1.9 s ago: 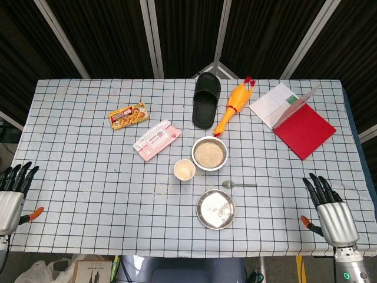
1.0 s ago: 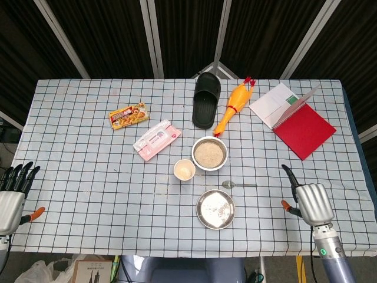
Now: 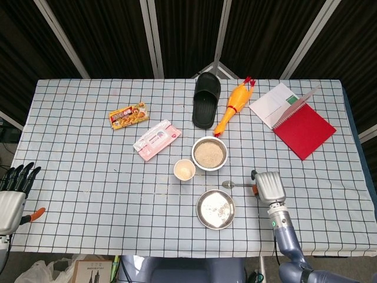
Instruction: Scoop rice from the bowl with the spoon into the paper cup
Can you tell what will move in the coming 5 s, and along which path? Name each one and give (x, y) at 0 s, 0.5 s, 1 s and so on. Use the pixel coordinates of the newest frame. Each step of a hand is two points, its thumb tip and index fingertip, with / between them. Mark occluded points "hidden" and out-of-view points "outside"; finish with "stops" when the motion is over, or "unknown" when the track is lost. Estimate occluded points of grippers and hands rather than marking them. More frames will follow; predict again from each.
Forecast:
metal spoon: (239, 185) (239, 185) (239, 185) (239, 185) (239, 185) (240, 184) (242, 180) (244, 163) (228, 156) (223, 150) (220, 147)
right robot hand: (254, 186)/(253, 179) (253, 187)/(253, 181) (253, 188)/(252, 181) (252, 188)/(251, 183) (252, 187)/(251, 183) (252, 186)/(252, 182) (255, 183)/(255, 179) (258, 165)/(257, 161) (237, 158)/(237, 153) (228, 151)/(228, 147) (226, 148)/(226, 144)

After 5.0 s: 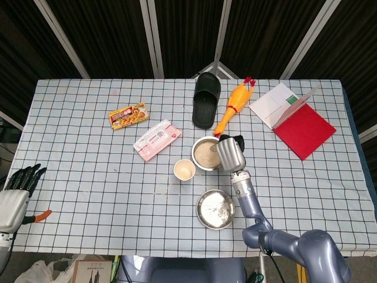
metal spoon: (220, 146) (216, 153) (216, 155) (218, 155) (219, 156) (220, 156) (221, 156) (222, 159) (222, 159) (219, 160) (213, 164)
right robot hand: (226, 147)/(226, 143) (223, 155)/(223, 150) (224, 158)/(224, 153) (227, 158)/(227, 153) (229, 158)/(229, 154) (232, 160)/(232, 155) (233, 160)/(234, 155) (234, 163)/(235, 158) (233, 163)/(235, 158) (230, 164)/(232, 159) (224, 168)/(226, 163)

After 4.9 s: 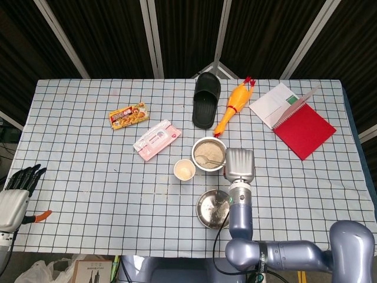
metal spoon: (214, 163) (207, 169) (199, 171) (190, 168) (189, 164) (192, 161) (194, 162) (193, 162) (193, 160) (205, 167) (227, 191)
right robot hand: (226, 167)/(228, 162) (218, 173)/(220, 168) (210, 174)/(210, 169) (200, 171)/(200, 165) (200, 166)/(198, 160) (202, 162)/(200, 157) (202, 163)/(199, 158) (201, 163)/(198, 158) (203, 161)/(200, 156) (218, 167)/(215, 162) (239, 192)/(237, 186)

